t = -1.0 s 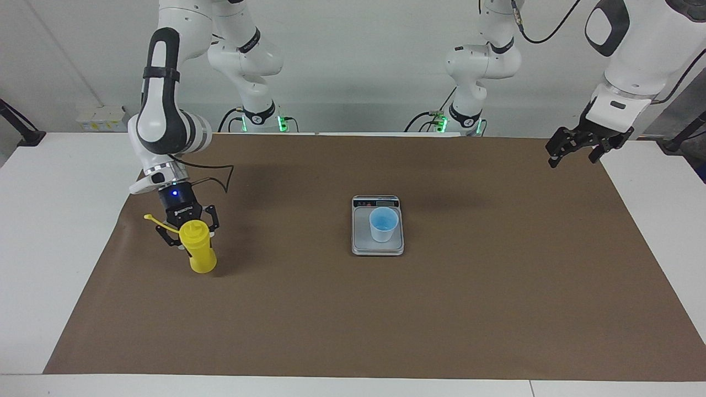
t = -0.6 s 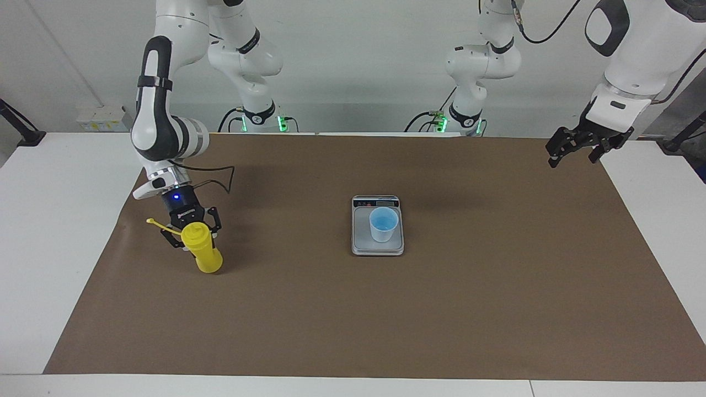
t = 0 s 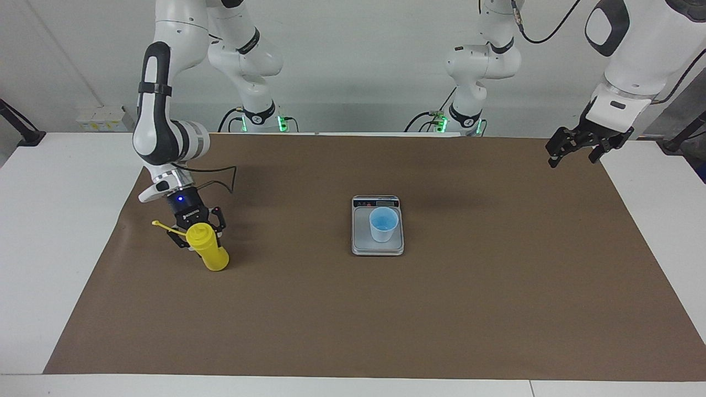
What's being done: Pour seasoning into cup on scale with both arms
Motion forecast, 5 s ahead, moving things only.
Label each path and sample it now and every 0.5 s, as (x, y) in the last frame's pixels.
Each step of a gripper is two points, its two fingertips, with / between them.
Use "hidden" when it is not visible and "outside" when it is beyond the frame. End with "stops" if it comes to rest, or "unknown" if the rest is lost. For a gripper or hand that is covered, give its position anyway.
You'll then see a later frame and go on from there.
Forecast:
robot's right gripper: (204, 257)/(220, 248) (194, 257)/(225, 241) (195, 254)/(227, 239) (191, 246)/(223, 232) (184, 239)/(216, 227) (175, 234)/(208, 224) (166, 227)/(200, 220) (153, 224)/(188, 217) (147, 225)/(183, 217) (141, 223)/(178, 213) (143, 213)/(180, 203)

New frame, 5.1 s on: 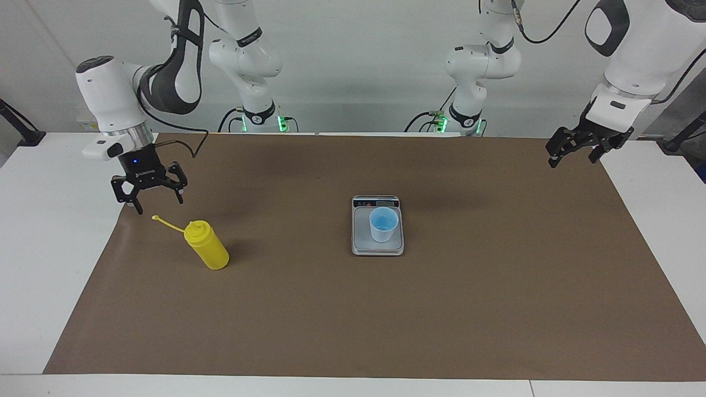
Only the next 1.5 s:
robot's right gripper: (141, 209)/(178, 201) (152, 184)/(189, 185) (167, 163)/(205, 168) (168, 156)/(207, 162)

